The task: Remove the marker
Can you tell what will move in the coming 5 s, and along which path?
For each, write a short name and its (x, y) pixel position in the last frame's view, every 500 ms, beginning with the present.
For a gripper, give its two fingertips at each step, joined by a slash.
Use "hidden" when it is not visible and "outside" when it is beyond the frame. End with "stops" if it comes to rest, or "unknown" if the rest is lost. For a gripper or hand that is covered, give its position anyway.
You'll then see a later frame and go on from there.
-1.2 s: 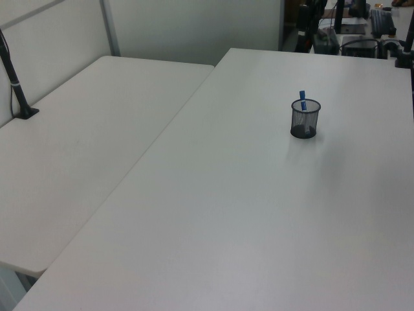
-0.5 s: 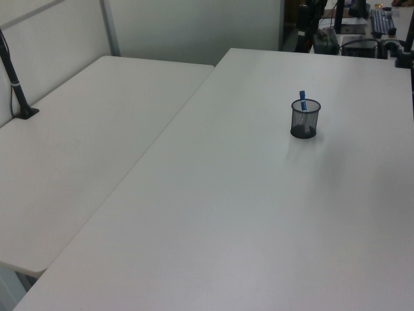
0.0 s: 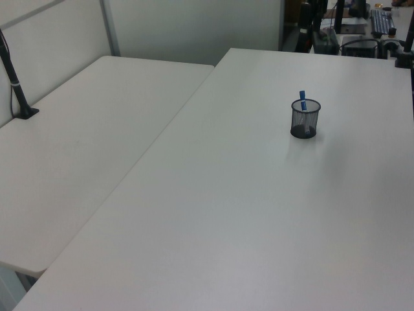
blue and white marker: (305, 112) (305, 112) (305, 112) (305, 112) (305, 112) (305, 112) (305, 105) (303, 78) (307, 79) (298, 116) (286, 149)
gripper: (315, 32)/(304, 41) (326, 42)/(306, 53) (327, 68)/(305, 78) (321, 81)/(297, 87) (315, 90)/(294, 95) (306, 96)/(301, 98) (303, 91)/(298, 92) (302, 61)/(296, 62) (301, 55)/(296, 57) (286, 105)/(284, 108) (269, 146)/(267, 149)

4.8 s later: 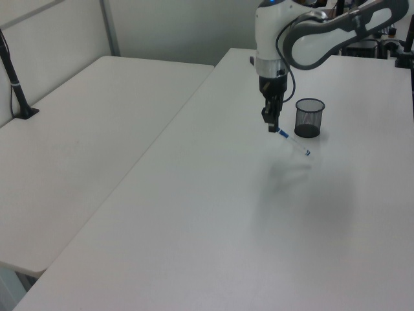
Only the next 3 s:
blue and white marker: (290, 139) (281, 159) (278, 167) stops
gripper: (275, 128)/(273, 131) (263, 152)/(261, 155) (259, 162)/(257, 166) (260, 144)/(249, 157) (277, 89)/(264, 102) (311, 39)/(295, 49) (313, 34)/(303, 45)

